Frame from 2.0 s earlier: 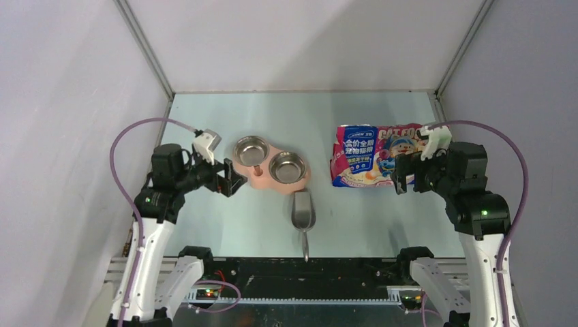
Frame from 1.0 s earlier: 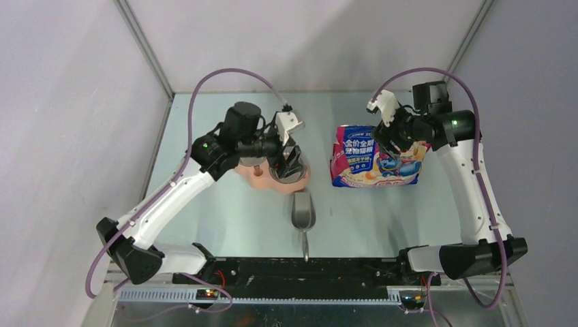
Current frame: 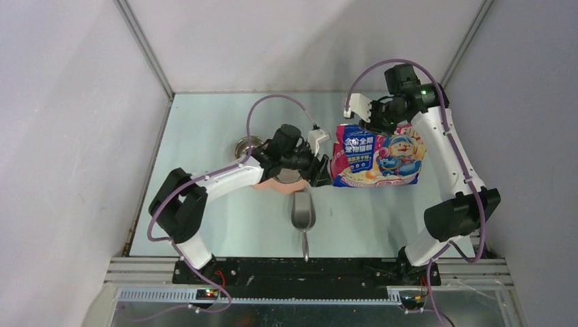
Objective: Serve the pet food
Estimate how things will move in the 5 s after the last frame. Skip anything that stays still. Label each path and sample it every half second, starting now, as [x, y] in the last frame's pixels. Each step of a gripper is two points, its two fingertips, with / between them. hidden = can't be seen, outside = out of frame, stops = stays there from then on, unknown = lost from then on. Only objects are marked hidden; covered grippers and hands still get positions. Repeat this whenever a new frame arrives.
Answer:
colorful cat food bag: [379, 155] [383, 146] [383, 142] [383, 143] [382, 142] [379, 146] [374, 150] [370, 151] stops
robot's left gripper: [324, 170]/[334, 182] [331, 169]/[339, 187] [325, 163]/[333, 182] [309, 164]/[318, 184] [286, 170]/[293, 191] [262, 156]/[270, 177] [262, 157]/[272, 177] [277, 145]/[287, 166] [322, 134]/[329, 158] [339, 105]/[356, 120] [323, 122]/[339, 136]
robot's right gripper: [373, 132]/[374, 126] [382, 119]/[382, 119] [384, 113]/[384, 113] [386, 121]/[394, 112] [391, 120]/[399, 107] [387, 124]/[387, 124] [379, 125]/[379, 125] [380, 98]/[395, 99] [394, 149]/[410, 137] [377, 115]/[392, 113] [371, 98]/[382, 98]

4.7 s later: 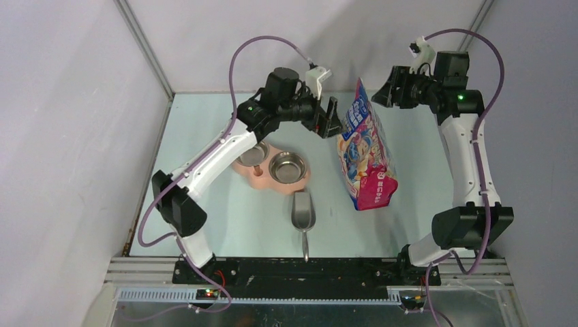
robot's left gripper: [329, 117]/[346, 130] [322, 122]/[338, 136] [323, 126]/[338, 140] [322, 126]/[338, 140] [320, 128]/[336, 143] [320, 130]/[336, 145] [320, 130]/[336, 145] [320, 132]/[335, 148] stops
robot's right gripper: [373, 98]/[386, 98] [367, 100]/[377, 99] [370, 102]/[379, 102] [369, 109]/[377, 108] stops

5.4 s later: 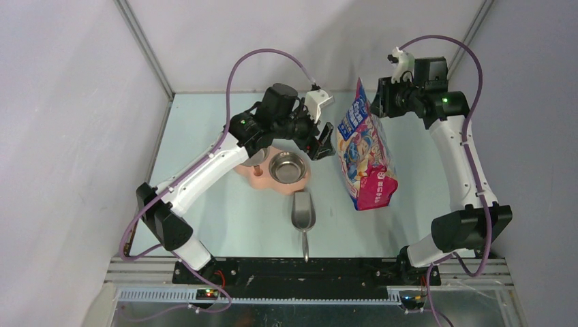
robot's left gripper: [321, 134]/[335, 152] [320, 136]/[334, 154] [320, 136]/[334, 154] [321, 137]/[336, 155] [321, 115]/[340, 125] [349, 108]/[366, 107] [357, 116]/[371, 113] [352, 121]/[364, 118] [358, 115]/[369, 112] [358, 113]/[369, 110] [363, 114]/[369, 113]
robot's right gripper: [369, 110]/[377, 108] [368, 110]/[376, 108] [373, 109]/[382, 107] [372, 113]/[380, 112] [375, 110]/[378, 109] [370, 114]/[374, 113] [371, 120]/[371, 120] stops

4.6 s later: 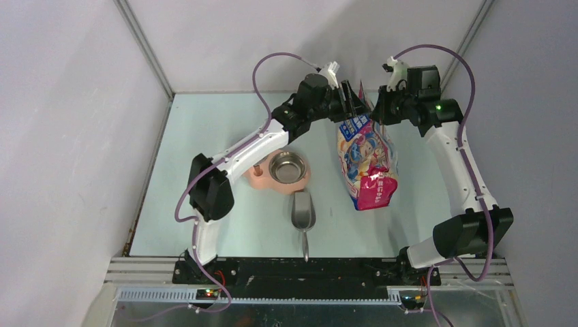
robot's left gripper: [359, 113]/[370, 110] [366, 114]/[371, 112] [358, 114]/[358, 114] [334, 97]/[334, 97] [347, 103]/[363, 103] [354, 114]/[367, 113] [342, 106]/[342, 106] [333, 103]/[347, 115] [365, 131]/[359, 159] [378, 138]/[372, 153] [357, 148]/[357, 148]
robot's right gripper: [371, 117]/[371, 117] [371, 117]/[371, 117] [378, 115]/[378, 115] [390, 106]/[390, 106] [371, 105]/[389, 98] [373, 108]/[381, 104] [395, 100]/[395, 100] [372, 114]/[389, 107] [378, 129]/[389, 126] [386, 131]/[387, 131] [394, 130]/[394, 130]

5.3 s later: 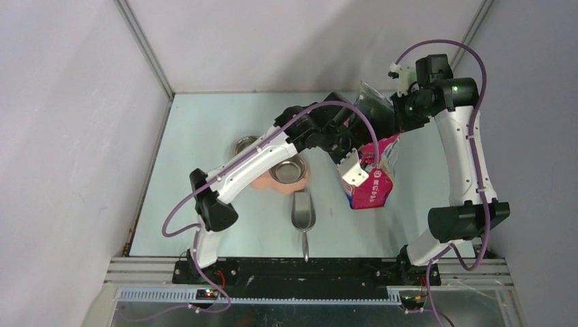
metal scoop: [303, 217] [303, 217] [303, 217] [303, 217] [303, 217] [303, 217] [304, 217] [306, 217] [307, 214] [311, 214] [316, 212]
robot's left gripper: [355, 147]/[355, 147] [358, 119]/[353, 141] [276, 125]/[294, 151] [247, 184]/[268, 196] [262, 189]/[277, 189] [283, 197]/[293, 198] [294, 199]/[301, 200] [307, 205]/[307, 205] [306, 193]/[306, 193] [303, 194]/[303, 194] [294, 203]/[297, 216]
robot's right gripper: [397, 130]/[397, 130] [395, 112]/[408, 107] [393, 141]/[422, 126] [368, 191]/[385, 164] [366, 201]/[376, 171] [394, 200]/[414, 176] [406, 179]/[432, 158] [400, 181]/[425, 159] [356, 176]/[368, 154] [327, 191]/[336, 175] [349, 190]/[361, 173]

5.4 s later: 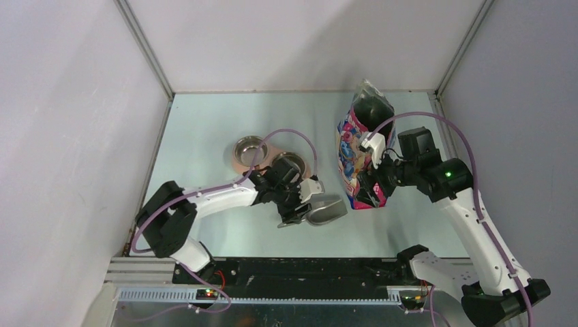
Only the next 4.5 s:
metal scoop: [320, 211] [320, 214] [315, 213] [307, 192] [300, 182] [298, 177] [302, 168] [306, 158] [308, 152] [308, 153]
robot's left gripper: [297, 207]/[300, 222] [298, 217]/[300, 223] [293, 214]/[293, 216] [280, 187]/[280, 190] [275, 180]/[275, 183] [272, 177]/[273, 180] [268, 130]/[278, 136] [281, 139]/[284, 135] [278, 136]/[280, 131] [281, 139]/[282, 136]
robot's right gripper: [355, 197]/[367, 179] [356, 197]/[368, 179] [352, 195]/[365, 178] [328, 184]/[336, 161] [311, 177]/[314, 158] [303, 164]/[303, 164] [321, 140]/[321, 140] [321, 138]/[321, 138] [318, 145]/[318, 145] [317, 145]/[317, 145]

